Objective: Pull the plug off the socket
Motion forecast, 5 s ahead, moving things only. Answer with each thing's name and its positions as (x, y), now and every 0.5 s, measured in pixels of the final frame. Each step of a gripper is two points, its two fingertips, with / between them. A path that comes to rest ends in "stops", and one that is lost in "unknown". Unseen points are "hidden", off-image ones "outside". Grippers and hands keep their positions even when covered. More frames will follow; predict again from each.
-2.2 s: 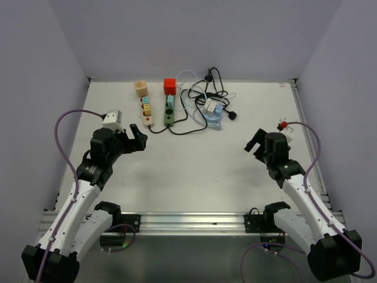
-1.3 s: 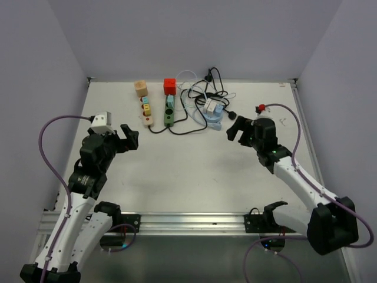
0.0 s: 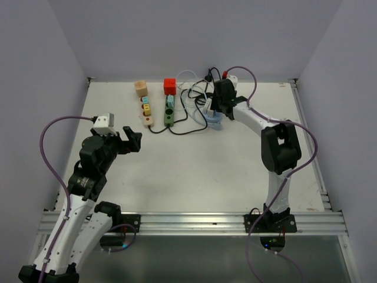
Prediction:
round blue socket: (213, 114) (213, 114) (219, 124) (225, 135) (230, 154) (225, 167) (217, 174) (217, 174) (217, 174) (217, 174) (210, 172)
blue charger plug: (219, 110) (219, 110) (225, 120) (231, 131) (237, 150) (232, 165) (224, 173) hidden hidden hidden hidden
white plug adapter: (212, 108) (212, 108) (217, 118) (222, 129) (228, 148) (224, 161) (217, 168) (217, 168) (217, 168) hidden hidden
white plug adapter: (207, 106) (207, 106) (212, 116) (217, 128) (222, 146) (219, 158) (213, 164) (213, 164) (213, 164) (212, 164) (206, 161)
coiled light blue cord: (200, 109) (200, 109) (202, 116) (204, 124) (205, 132) (205, 137) stops
black power cord with plug: (208, 108) (208, 108) (209, 111) (209, 115) (210, 118) stops
robot's left gripper: (120, 134)/(141, 134) (120, 134)/(141, 134) (120, 134)/(141, 134) (120, 134)/(141, 134) (119, 134)/(140, 134) (120, 134)/(141, 134) (120, 134)/(141, 134) (124, 134)/(144, 135) (135, 134)/(153, 137) (138, 128)/(157, 132) (137, 127)/(156, 131)
robot's right gripper: (216, 106)/(225, 107) (221, 104)/(222, 104) (222, 108)/(222, 108) (232, 123)/(232, 123) (238, 144)/(238, 144) (233, 158)/(233, 158) (222, 168)/(227, 167) (220, 166)/(232, 162) (217, 173)/(229, 167) (216, 178)/(229, 171) (205, 174)/(217, 166)

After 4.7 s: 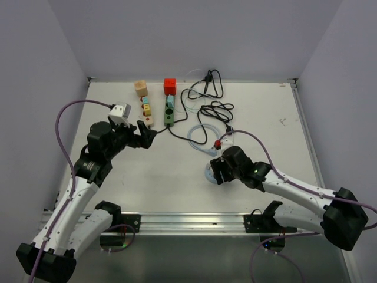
round blue socket: (217, 173) (204, 171) (200, 170) (200, 170) (200, 170) (200, 170) (201, 170) (197, 177) stops
white plug adapter: hidden hidden (199, 163) (199, 163) (199, 163) (199, 163) (199, 163) (195, 170) stops
white plug adapter: (212, 164) (201, 159) (198, 158) (198, 158) (198, 158) (199, 158) (199, 158) (193, 165) stops
robot's left gripper: (137, 127)/(156, 132) (138, 126)/(156, 130) (140, 126)/(158, 130) (149, 119)/(168, 125) (148, 121)/(167, 127) (147, 120)/(166, 127) (147, 122)/(166, 128) (152, 136)/(169, 142) (173, 161)/(187, 169) (175, 164)/(188, 170) (176, 166)/(190, 172)
robot's right gripper: (214, 176)/(227, 169) (196, 176)/(207, 167) (194, 170)/(209, 159) (201, 177)/(212, 171) (198, 176)/(209, 172) (196, 173)/(206, 170) (197, 173)/(207, 169) (197, 182)/(204, 176) stops

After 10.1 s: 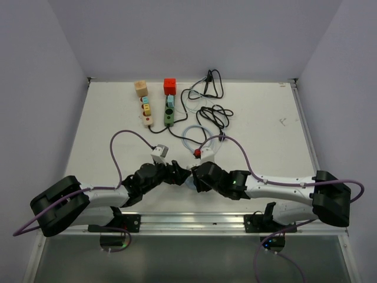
round blue socket: (197, 179) (197, 178) (198, 178) (199, 177) (199, 177) (199, 177) (199, 177) (199, 177) (199, 177) (199, 177) (204, 174)
robot's left gripper: (177, 168)/(190, 172) (177, 167)/(191, 171) (177, 164)/(193, 170) (179, 151)/(196, 158) (172, 146)/(190, 155) (167, 145)/(185, 154) (158, 132)/(179, 142) (146, 131)/(169, 139) (146, 131)/(168, 139) (147, 131)/(169, 140) (160, 154)/(178, 161)
robot's right gripper: (194, 182)/(203, 178) (201, 176)/(210, 172) (219, 161)/(228, 160) (215, 139)/(224, 139) (205, 128)/(219, 127) (211, 140)/(225, 138) (195, 170)/(209, 162) (191, 177)/(206, 169) (189, 174)/(203, 167) (191, 172)/(203, 168) (198, 168)/(210, 165)

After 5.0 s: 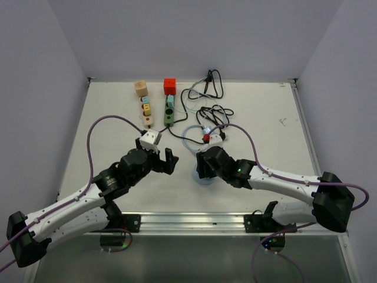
round blue socket: (204, 174) (203, 175) (201, 176) (200, 177) (200, 178) (201, 178) (201, 180) (202, 181) (202, 183) stops
robot's left gripper: (159, 151)/(178, 158) (176, 173)/(180, 175) (187, 175)/(187, 175) (190, 176)/(190, 176) (192, 176)/(192, 176) (193, 176)/(193, 176) (192, 177)/(192, 177) stops
robot's right gripper: (198, 168)/(210, 165) (197, 169)/(208, 166) (195, 171)/(207, 168) (194, 172)/(205, 169) (193, 174)/(204, 170) (194, 174)/(205, 170) (194, 175)/(205, 171) (194, 177)/(205, 172) (195, 178)/(206, 173) (191, 181)/(203, 175) (190, 181)/(201, 174)

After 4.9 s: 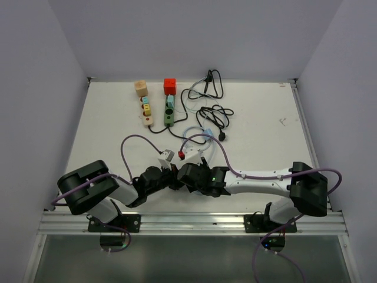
white plug adapter: hidden hidden hidden hidden hidden hidden hidden hidden hidden (210, 138) (196, 135)
robot's left gripper: (190, 178)/(190, 178) (190, 178)/(190, 178) (190, 177)/(190, 177) (190, 177)/(190, 177) (190, 177)/(190, 177) (190, 177)/(190, 177) (190, 177)/(190, 177) (190, 177)/(190, 177) (185, 177)/(187, 178) (179, 174)/(184, 176) (174, 172)/(182, 175)
robot's right gripper: (190, 181)/(201, 174) (191, 181)/(202, 175) (192, 179)/(203, 174) (189, 180)/(201, 174) (191, 180)/(202, 175) (190, 179)/(202, 175) (190, 180)/(202, 176) (197, 175)/(209, 171) (223, 160)/(235, 160) (211, 138)/(222, 139) (188, 129)/(198, 130)

